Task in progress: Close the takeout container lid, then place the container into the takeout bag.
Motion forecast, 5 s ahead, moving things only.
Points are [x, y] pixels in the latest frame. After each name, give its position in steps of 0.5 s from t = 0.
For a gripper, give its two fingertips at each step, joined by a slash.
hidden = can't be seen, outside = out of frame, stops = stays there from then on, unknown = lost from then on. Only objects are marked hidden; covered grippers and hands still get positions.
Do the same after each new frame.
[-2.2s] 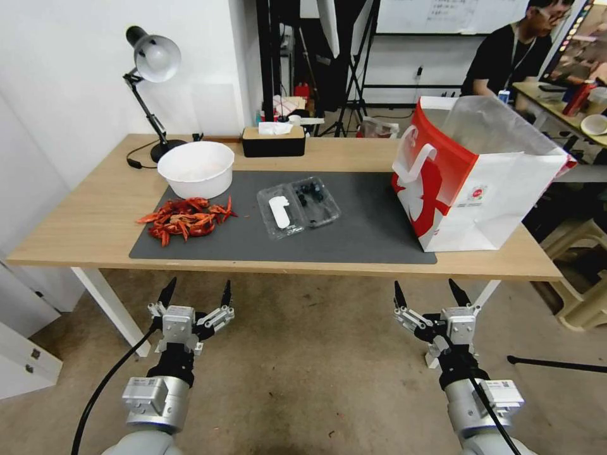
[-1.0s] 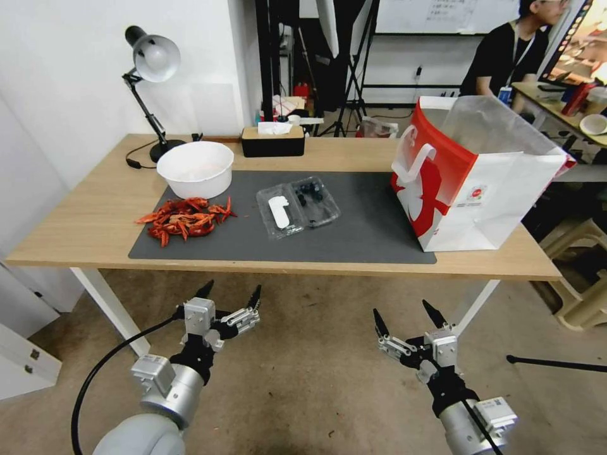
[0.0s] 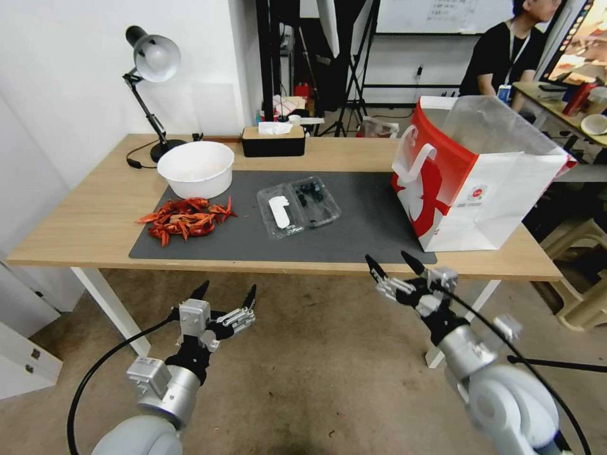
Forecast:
robot's right gripper: [402, 254]/[368, 258] [379, 208]/[345, 212] [364, 194]/[331, 203] [352, 186]/[321, 199] [350, 184]/[320, 198] [352, 191]/[323, 206] [355, 196]/[326, 212] [358, 200]/[329, 216] [359, 206]/[330, 222] [361, 202]/[331, 217] [385, 188]/[349, 196]

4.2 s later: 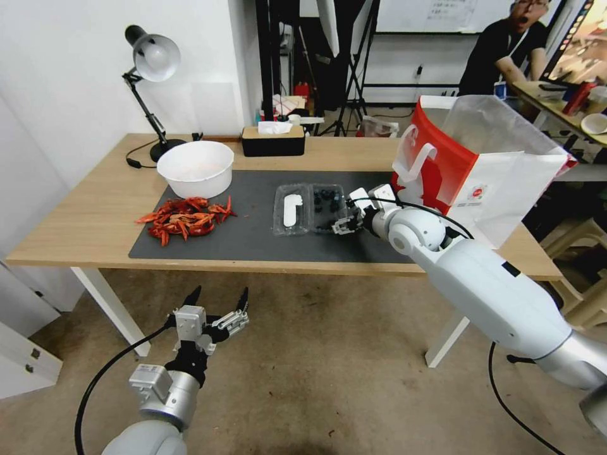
robot's left gripper: [202, 287]/[247, 289] [203, 288]/[247, 289] [206, 287]/[251, 288] [212, 288]/[255, 289] [231, 264]/[261, 250] [283, 247]/[303, 223] [305, 236]/[328, 213] [304, 241]/[327, 218] [298, 238]/[321, 214] [295, 235]/[316, 210] [298, 215]/[317, 189]
robot's right gripper: [359, 205]/[330, 221] [366, 194]/[334, 206] [404, 198]/[365, 207] [427, 264]/[381, 271] [412, 267]/[368, 276] [416, 276]/[371, 285] [419, 280]/[372, 290] [420, 281]/[374, 291] [417, 284]/[371, 293] [416, 288]/[370, 298] [413, 292]/[367, 302]

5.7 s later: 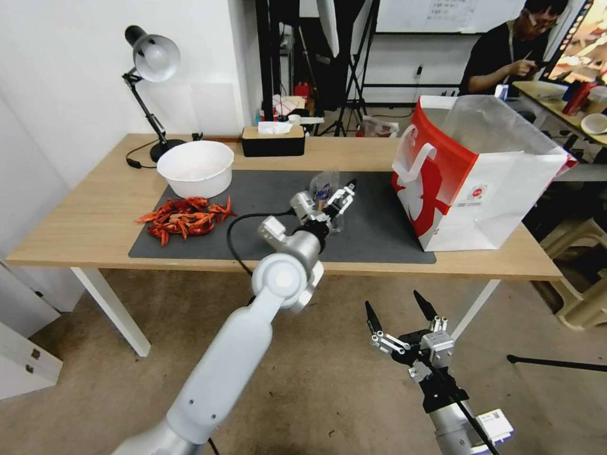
clear plastic takeout container: [326, 202] [326, 203] [326, 204] [326, 204] [325, 204] [325, 204] [324, 204] [320, 198] [326, 167] [399, 88] [480, 61]
robot's left gripper: [337, 205]/[359, 181] [337, 211]/[354, 195] [337, 214]/[341, 211] [333, 214]/[333, 214] [330, 217]/[330, 217] [327, 216]/[327, 215] [323, 217]/[324, 217] [281, 223]/[281, 223] [228, 243]/[242, 242] [190, 274]/[228, 273] [194, 282]/[235, 280]
robot's right gripper: [414, 293]/[367, 304] [409, 277]/[367, 286] [414, 209]/[398, 191] [372, 197]/[349, 177] [349, 207]/[322, 192] [342, 213]/[318, 199] [338, 210]/[326, 202] [330, 200]/[330, 200] [340, 183]/[340, 182] [389, 83]/[389, 83] [531, 59]/[530, 59]

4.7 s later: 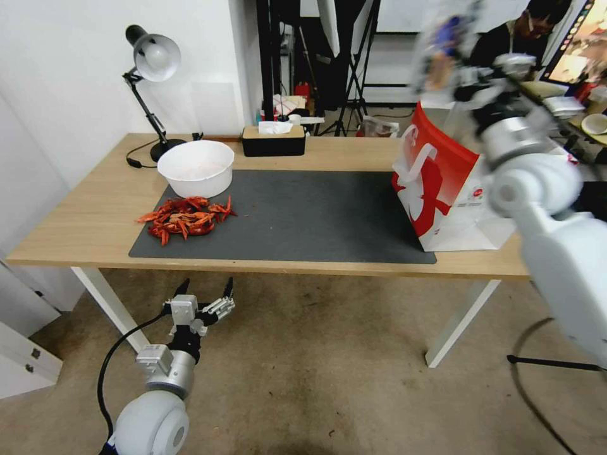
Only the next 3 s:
clear plastic takeout container: [444, 49] [504, 68] hidden hidden hidden hidden hidden
robot's right gripper: [473, 44]/[473, 44] [530, 73]/[520, 71] [518, 92]/[482, 88] [511, 124]/[456, 131] [488, 229]/[435, 232] [460, 285]/[413, 286] [460, 284]/[413, 284]

